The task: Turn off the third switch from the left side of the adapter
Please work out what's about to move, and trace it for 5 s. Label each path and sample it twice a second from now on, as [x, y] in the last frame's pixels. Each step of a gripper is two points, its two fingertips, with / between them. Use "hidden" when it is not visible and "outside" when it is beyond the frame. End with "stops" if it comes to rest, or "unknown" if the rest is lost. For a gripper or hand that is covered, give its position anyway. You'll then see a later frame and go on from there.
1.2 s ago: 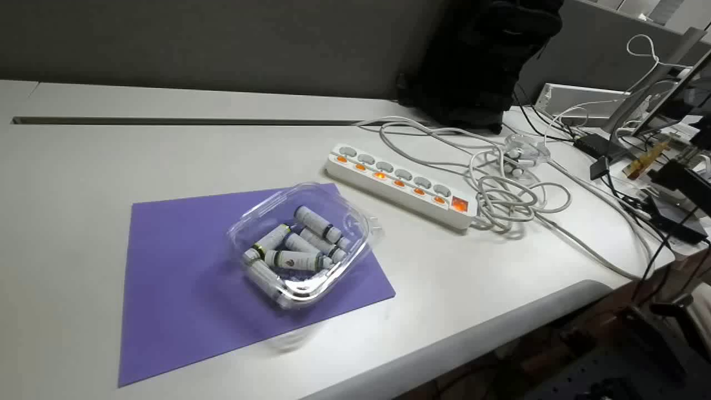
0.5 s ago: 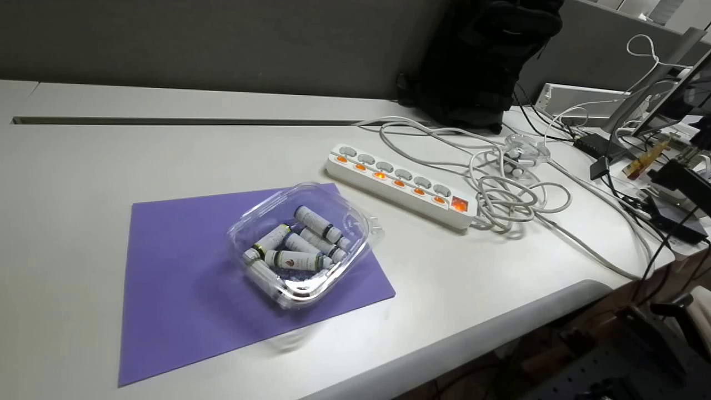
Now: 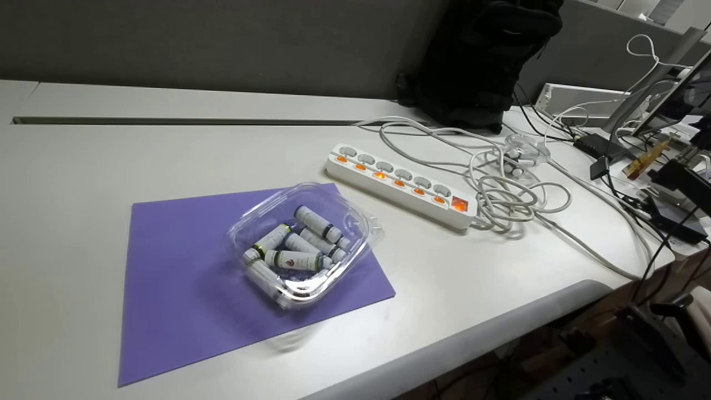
black robot gripper: outside outside [442, 101]/[474, 109] [449, 120]/[463, 124] [448, 130]/[453, 132] [436, 133]/[441, 135] [424, 143]/[429, 146] [415, 153]/[419, 155] [407, 160]/[411, 162] [399, 166]/[404, 168] [395, 166]/[400, 167]

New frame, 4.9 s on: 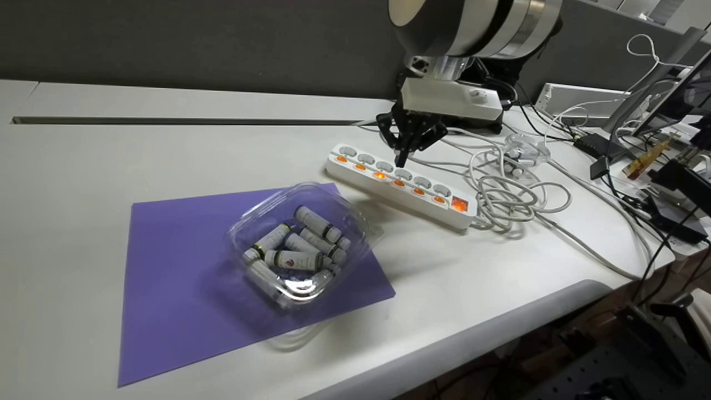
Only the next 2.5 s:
black robot gripper: [397, 166]/[401, 167] [392, 168]/[396, 169] [383, 172]/[388, 174] stops

